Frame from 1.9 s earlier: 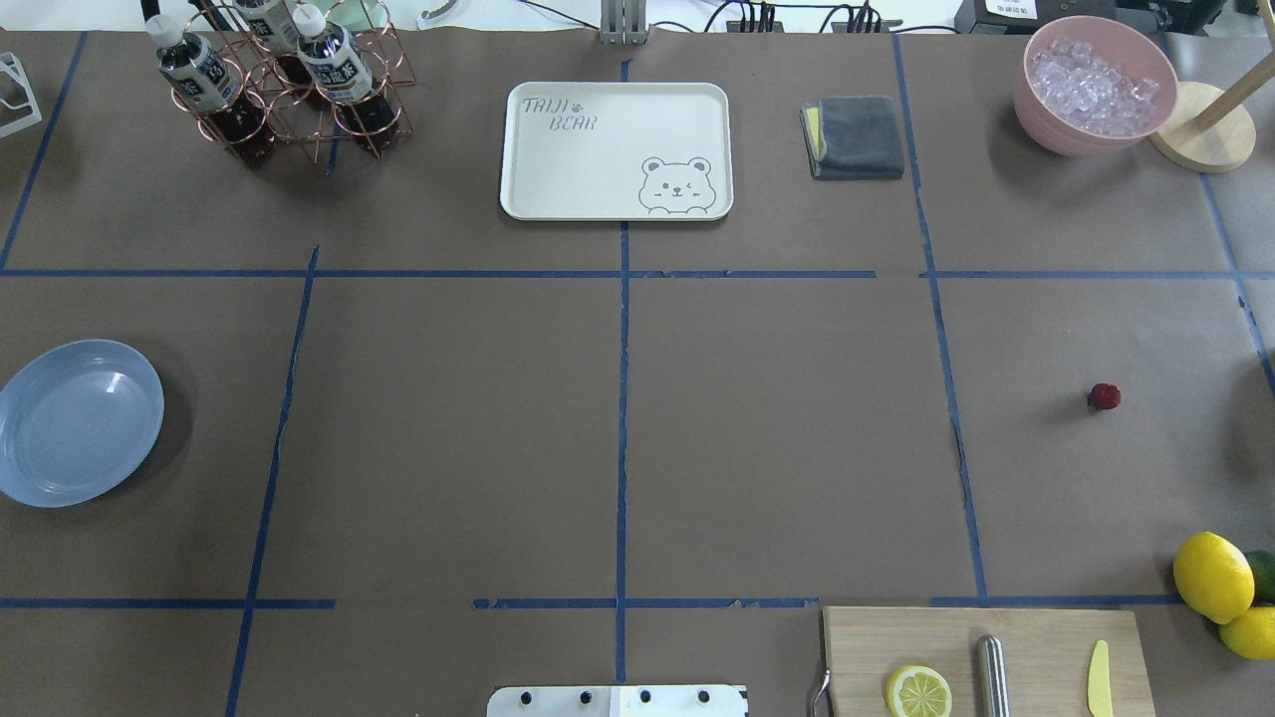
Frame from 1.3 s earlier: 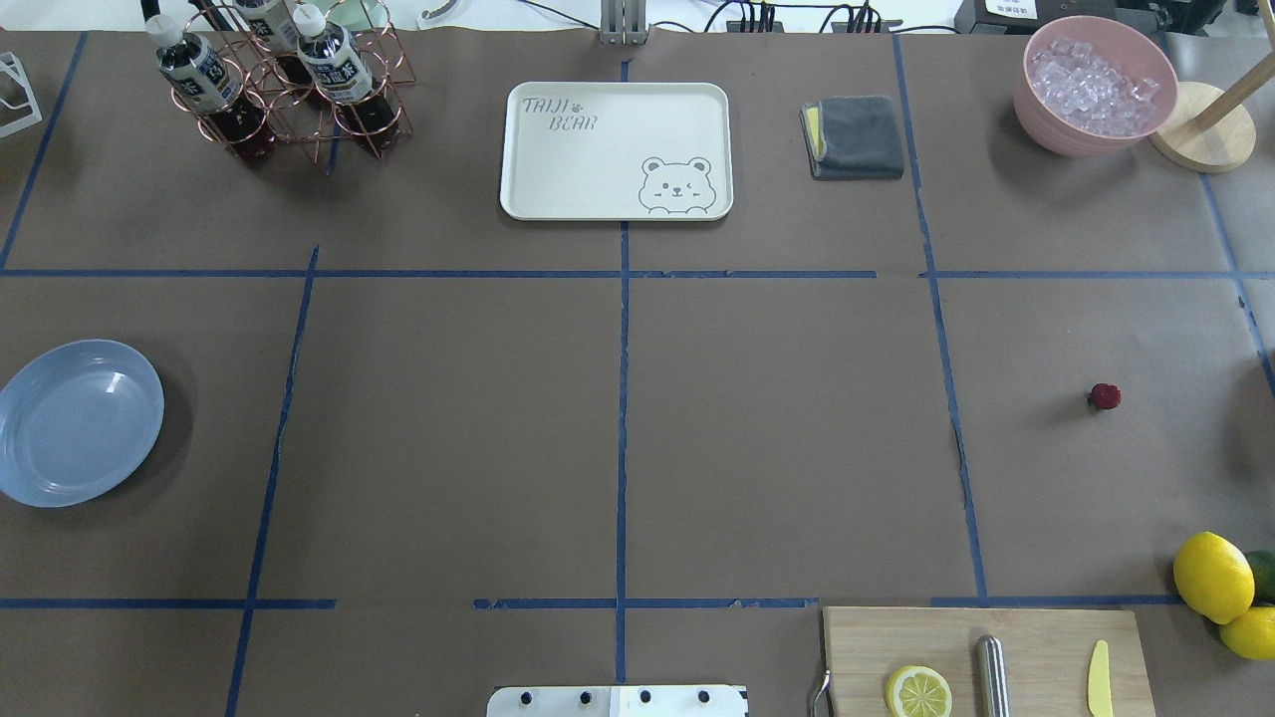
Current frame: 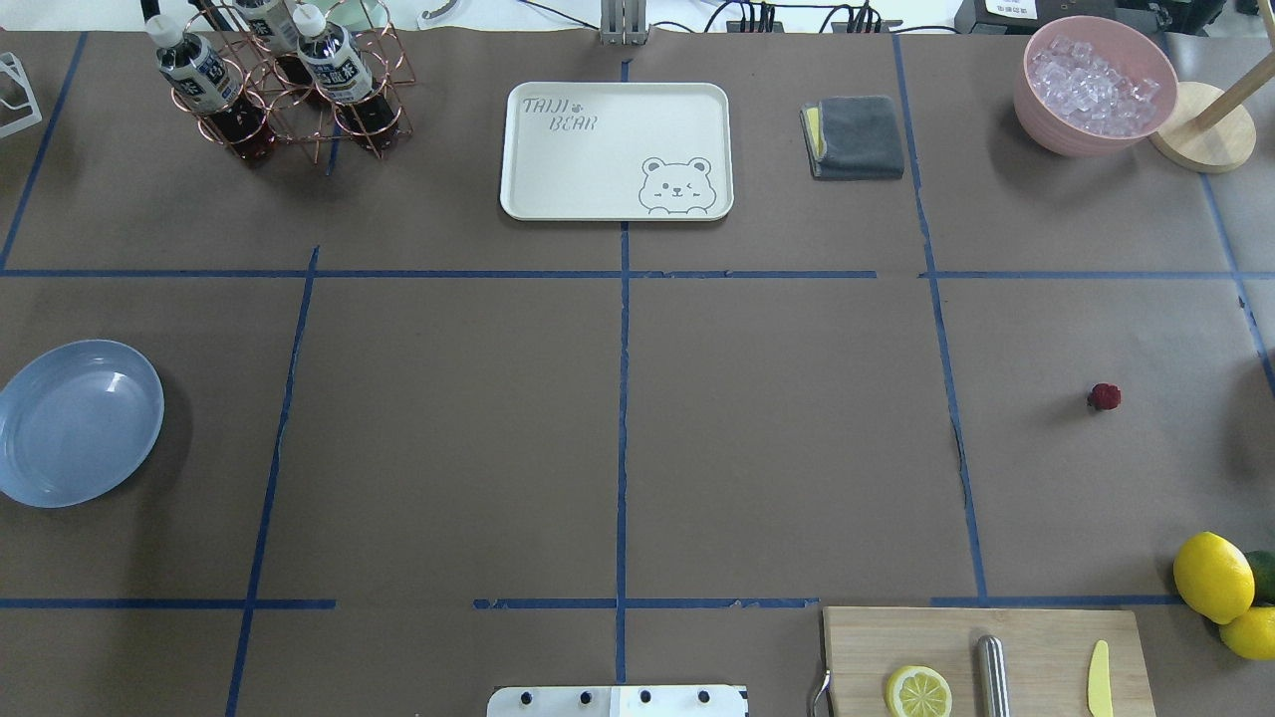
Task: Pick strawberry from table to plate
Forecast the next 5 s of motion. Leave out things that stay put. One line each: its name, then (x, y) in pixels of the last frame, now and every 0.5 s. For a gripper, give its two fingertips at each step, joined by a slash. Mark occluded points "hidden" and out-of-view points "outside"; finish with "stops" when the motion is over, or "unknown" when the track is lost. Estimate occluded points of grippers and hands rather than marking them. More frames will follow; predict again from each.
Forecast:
blue plate: (78, 422) (78, 422) (78, 422) (83, 421) (119, 414) (266, 374) (540, 386) (590, 404) (632, 416) stops
robot's left gripper: outside outside/(3, 408) outside/(23, 424) outside/(19, 428) (26, 411)/(32, 412) (181, 370)/(185, 370) (458, 403)/(461, 403) (538, 432)/(542, 431) (551, 435)/(554, 434) (529, 433)/(568, 422) (471, 365)/(515, 353)
robot's right gripper: outside outside outside outside outside outside outside outside outside outside (1174, 357)/(1242, 355)

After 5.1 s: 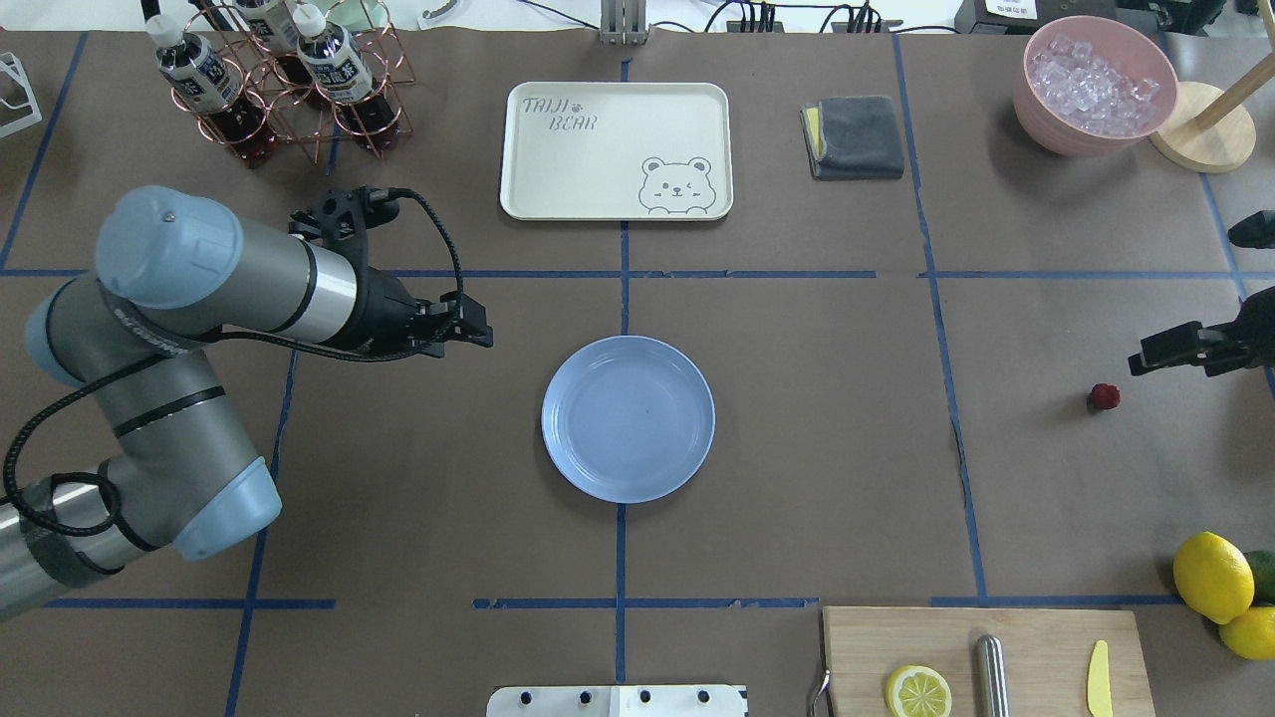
red strawberry: (1104, 396) hidden hidden hidden hidden hidden (751, 394) hidden hidden hidden hidden
robot's left gripper: (446, 350)/(490, 339) (415, 340)/(462, 330) (410, 341)/(458, 331) (407, 341)/(457, 331) stops
robot's right gripper: (1133, 370)/(1202, 370) (1083, 413)/(1151, 411) (1073, 409)/(1133, 406) (1079, 406)/(1119, 404) (1072, 393)/(1096, 392) (936, 369)/(960, 372) (730, 398)/(756, 403) (634, 417)/(660, 422) (621, 418)/(646, 424) (620, 422)/(647, 428) (603, 421)/(659, 431)

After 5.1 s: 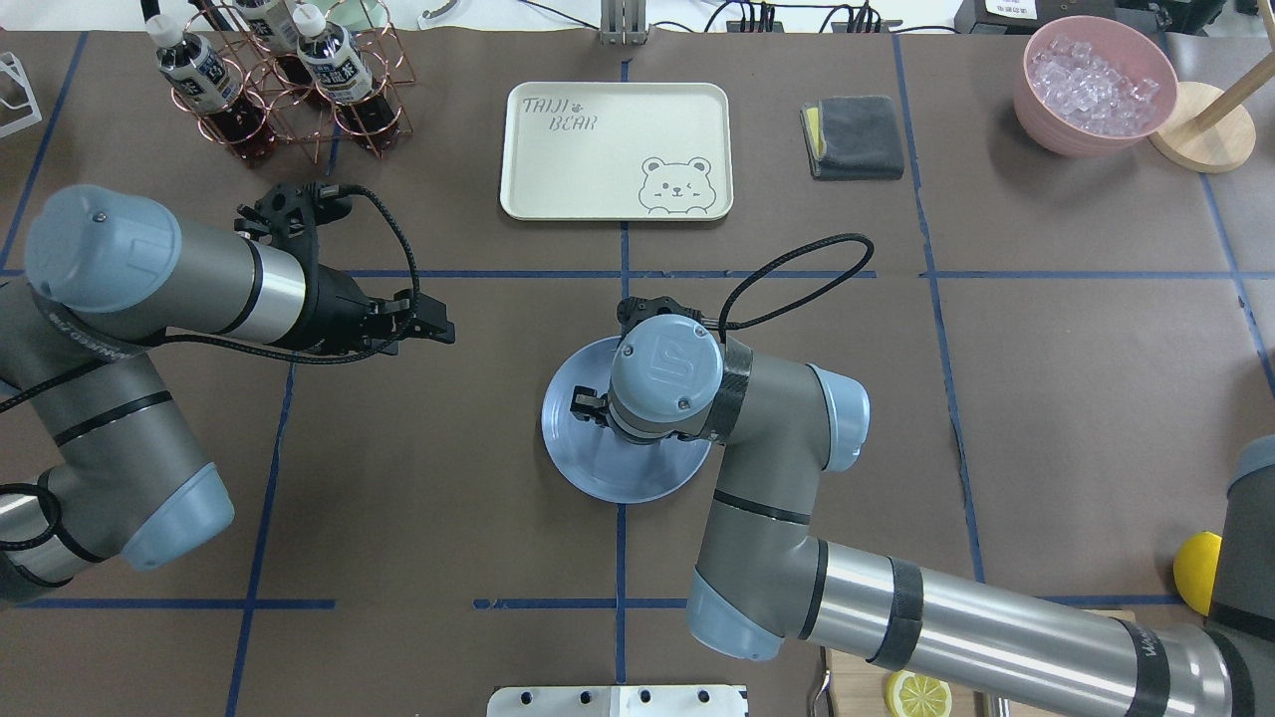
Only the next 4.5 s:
robot's left gripper: (398, 345)/(450, 335) (360, 339)/(411, 333) (168, 305)/(221, 315) outside outside outside outside outside outside outside
robot's right gripper: (596, 418)/(662, 431) (652, 400)/(731, 412) (875, 351)/(958, 354) (1127, 314)/(1208, 304) outside outside outside stops

